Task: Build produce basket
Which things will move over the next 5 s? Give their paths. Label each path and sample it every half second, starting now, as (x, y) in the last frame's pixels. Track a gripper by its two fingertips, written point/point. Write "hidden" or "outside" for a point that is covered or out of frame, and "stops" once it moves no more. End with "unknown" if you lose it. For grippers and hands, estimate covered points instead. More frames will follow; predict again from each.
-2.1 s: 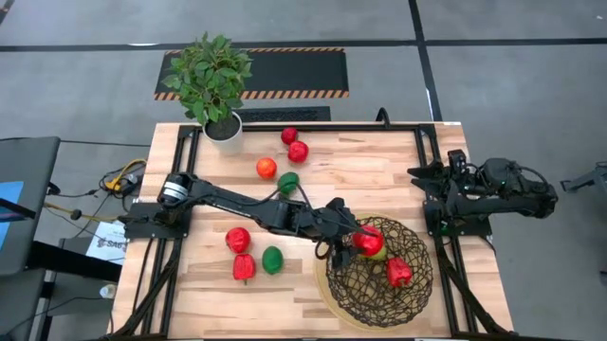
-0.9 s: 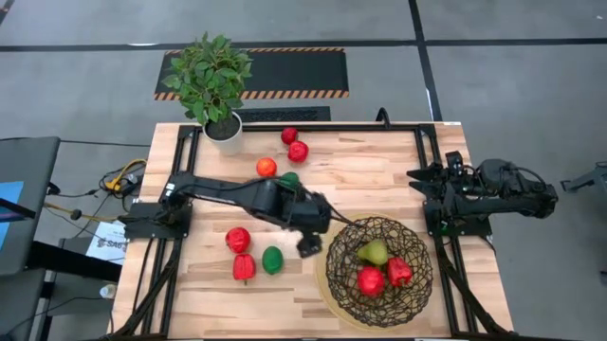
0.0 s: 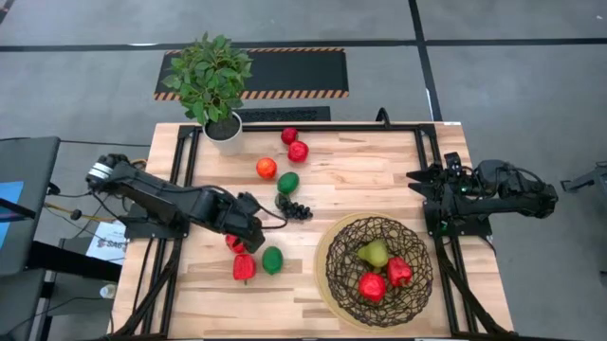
red apple: (238, 240) (238, 240) (238, 240) (242, 235) (263, 215) (274, 201) (269, 194) (288, 173) (311, 167) (318, 197) (306, 229)
robot's left gripper: (244, 217)/(258, 234) (231, 229)/(244, 246) (228, 232)/(242, 248) (230, 233)/(242, 245) (264, 210)/(276, 216) (276, 197)/(261, 209) (269, 195)/(250, 214) (280, 164)/(277, 193) (304, 145)/(313, 180) (321, 181)/(314, 220) (312, 207)/(292, 246)

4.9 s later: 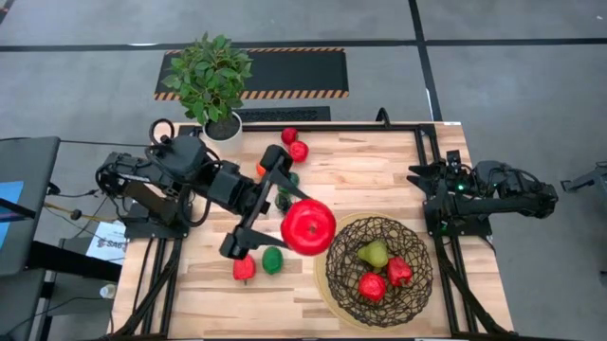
red apple: (372, 287) (372, 287) (372, 287) (372, 287) (372, 287) (375, 290) (382, 295) stops
red apple: (308, 227) (297, 236) (309, 242) (331, 244) (353, 246) (361, 252) (360, 262) stops
robot's left gripper: (314, 204)/(296, 244) (306, 215)/(282, 253) (318, 221)/(295, 259) (341, 193)/(334, 226) (364, 219)/(364, 242) (350, 248)/(349, 270) (348, 236)/(349, 264) (285, 252)/(287, 282) (243, 246)/(263, 268) (222, 254)/(249, 259) (228, 262)/(253, 263)

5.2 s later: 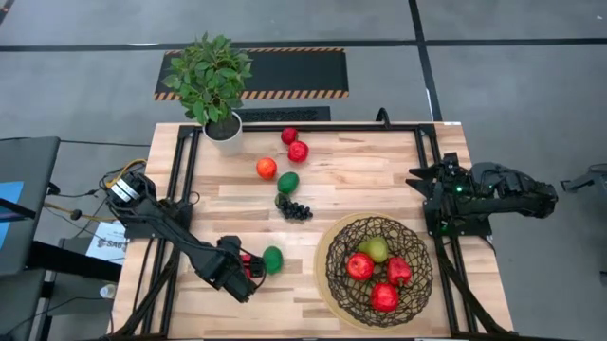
red bell pepper: (244, 267) (244, 266) (245, 264) (267, 240) (286, 214) (285, 199) (284, 185) (297, 175) (334, 225) (356, 268) (361, 290)
robot's left gripper: (228, 265)/(254, 266) (228, 268)/(249, 269) (236, 266)/(252, 266) (258, 239)/(270, 238) (291, 220)/(288, 230) (285, 248)/(269, 268) (276, 176)/(287, 195) (281, 160)/(294, 177) (333, 222)/(333, 241) (358, 261)/(353, 281) (356, 284)/(351, 301)

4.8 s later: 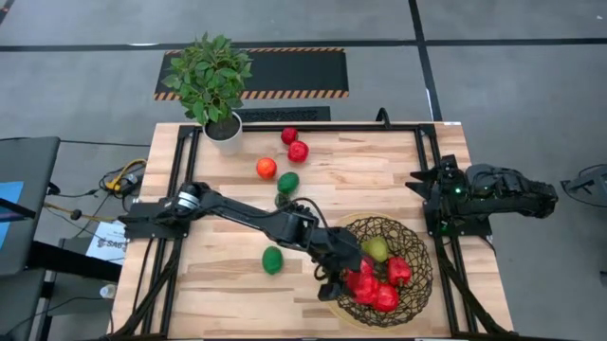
robot's left gripper: (360, 278)/(355, 296) (359, 284)/(353, 301) (359, 281)/(354, 301) (360, 276)/(355, 298) (322, 253)/(318, 276) (269, 227)/(278, 250) (252, 238)/(270, 250) (262, 247)/(280, 256) (262, 257)/(280, 267) (262, 260)/(275, 267) (274, 259)/(286, 265)

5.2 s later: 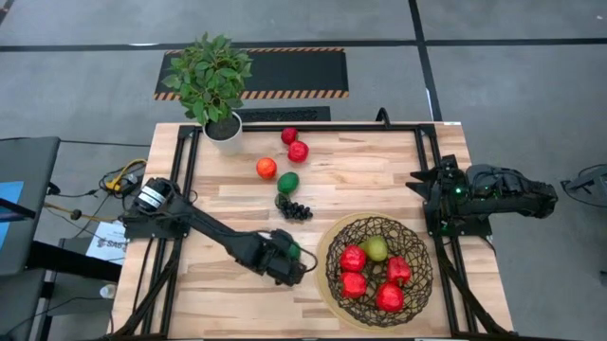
green lime: (289, 254) (314, 226) (340, 190) (350, 184) (342, 225) (325, 272) (370, 229) (383, 245) (383, 267) (380, 269) (376, 270)
robot's left gripper: (282, 256)/(294, 263) (304, 229)/(315, 240) (334, 190)/(345, 203) (362, 181)/(365, 201) (353, 230)/(334, 258) (337, 276)/(311, 299) (369, 217)/(370, 238) (378, 245)/(378, 260) (377, 265)/(379, 281) (376, 264)/(379, 283) (377, 250)/(382, 267)

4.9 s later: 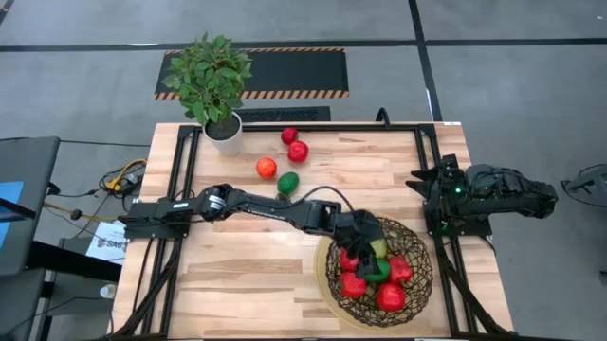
orange fruit: (267, 168) (267, 168) (267, 168) (267, 168) (267, 168) (264, 171) (266, 171) (288, 167) (307, 191) (282, 250) (259, 281)
robot's left gripper: (376, 254)/(382, 272) (316, 193)/(321, 213) (297, 152)/(305, 170) (272, 157)/(279, 172) (265, 160)/(270, 175) (263, 164)/(270, 182) (262, 167)/(268, 180) (288, 159)/(296, 173) (326, 172)/(325, 192) (281, 254)/(242, 282) (324, 223)/(303, 264)

